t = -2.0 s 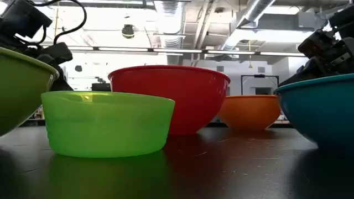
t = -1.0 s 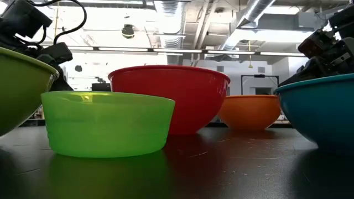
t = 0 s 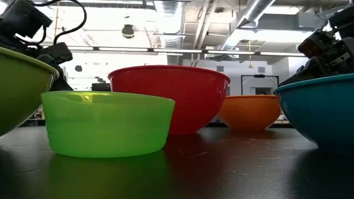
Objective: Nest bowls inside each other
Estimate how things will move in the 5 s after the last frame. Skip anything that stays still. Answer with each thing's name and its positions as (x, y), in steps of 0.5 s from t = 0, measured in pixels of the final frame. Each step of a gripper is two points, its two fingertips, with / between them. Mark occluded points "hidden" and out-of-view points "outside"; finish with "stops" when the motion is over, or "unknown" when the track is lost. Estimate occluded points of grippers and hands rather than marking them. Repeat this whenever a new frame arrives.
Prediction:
orange bowl: (249, 112) (249, 112) (249, 112) (249, 112) (249, 112) (249, 112) (249, 112) (250, 106) (244, 76) (200, 46) (170, 70)
left gripper: (76, 96)/(75, 93) (81, 92)/(81, 89) (93, 83)/(95, 78) (101, 63)/(102, 57) (101, 61)/(103, 55) (102, 57)/(104, 51) (102, 58)/(103, 52) stops
right gripper: (278, 86)/(279, 90) (279, 86)/(280, 90) (280, 86)/(282, 90) (270, 35)/(270, 40) (253, 51)/(254, 54) (263, 88)/(270, 89) (263, 105)/(274, 106) (266, 101)/(272, 101) (260, 68)/(264, 68) (224, 52)/(228, 54) (193, 68)/(197, 70)

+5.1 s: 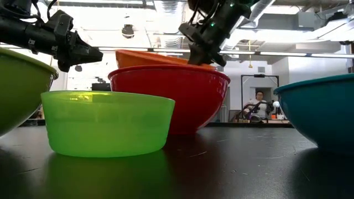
olive green bowl: (20, 91) (20, 91) (20, 91) (20, 91) (20, 91) (20, 91) (20, 91) (22, 90) (29, 89) (67, 20) (139, 20)
translucent lime green bowl: (107, 124) (107, 124) (107, 124) (107, 124) (107, 124) (107, 124) (107, 124) (107, 124) (150, 124) (160, 124) (161, 124)
left gripper: (102, 60)/(103, 54) (102, 60)/(103, 54) (102, 60)/(103, 54) (102, 60)/(103, 54) (101, 61)/(103, 55) (100, 69)/(101, 62) stops
right gripper: (187, 73)/(191, 75) (187, 84)/(191, 86) (186, 81)/(193, 83) (181, 61)/(189, 66) (140, 25)/(148, 40) (54, 9)/(66, 33) (24, 60)/(43, 62) (42, 83)/(56, 88) (52, 76)/(59, 79) outside (180, 7)/(185, 8)

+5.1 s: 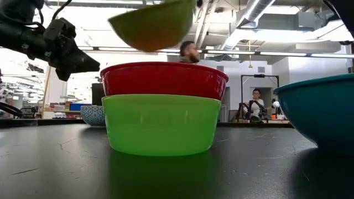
olive green bowl: (154, 25) (171, 54) (172, 76) hidden hidden hidden hidden hidden hidden hidden hidden
teal bowl: (323, 112) (323, 112) (323, 112) (323, 112) (323, 112) (323, 112) (323, 112) (323, 112) (322, 113) (287, 73) (237, 13)
left gripper: (99, 70)/(100, 64) (96, 73)/(96, 66) (96, 75)/(96, 69) stops
right gripper: (180, 7)/(185, 8) (194, 47)/(198, 49) (193, 73)/(197, 76) (193, 80)/(198, 83) (191, 73)/(200, 78) (205, 48)/(213, 58) (274, 28)/(282, 45) (318, 65)/(327, 72) (345, 93)/(353, 94) (315, 65)/(321, 67) (253, 24)/(259, 26)

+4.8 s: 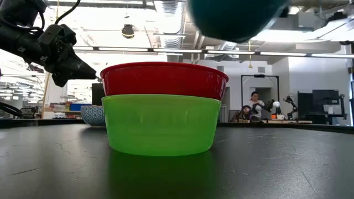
right gripper: (268, 11)/(274, 13) (230, 43)/(236, 44) (192, 74)/(197, 76) (180, 84)/(186, 85) (179, 80)/(189, 82) (167, 65)/(177, 69) (134, 43)/(143, 50) (122, 48)/(130, 56) (124, 72)/(133, 79) (123, 93)/(133, 100) (116, 104)/(124, 110)

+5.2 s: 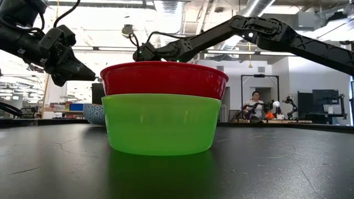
blue patterned bowl: (100, 115) (103, 112) hidden (154, 39) (158, 44) hidden hidden hidden hidden hidden hidden
right gripper: (113, 109)/(121, 114) (120, 107)/(123, 110) (144, 81)/(147, 84) (167, 39)/(170, 41) (177, 44)/(182, 46) (180, 81)/(185, 82) (180, 85)/(184, 86) (177, 85)/(185, 87) (174, 82)/(186, 85) (160, 43)/(169, 54) (187, 13)/(198, 30)

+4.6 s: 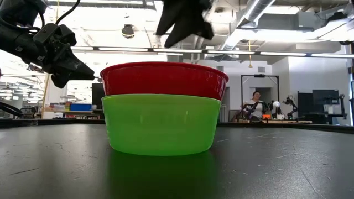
translucent lime green bowl: (161, 124) (161, 124) (161, 124) (183, 101) (212, 49) (194, 27) (166, 39) hidden hidden hidden hidden
right gripper: (157, 35)/(165, 48) (194, 7)/(206, 26) (203, 78)/(226, 92) (214, 88)/(230, 94) (231, 53)/(240, 54) (209, 28)/(216, 30) (179, 48)/(185, 50) (181, 63)/(187, 65) (182, 77)/(189, 79) (180, 71)/(187, 75) (178, 54)/(185, 61)

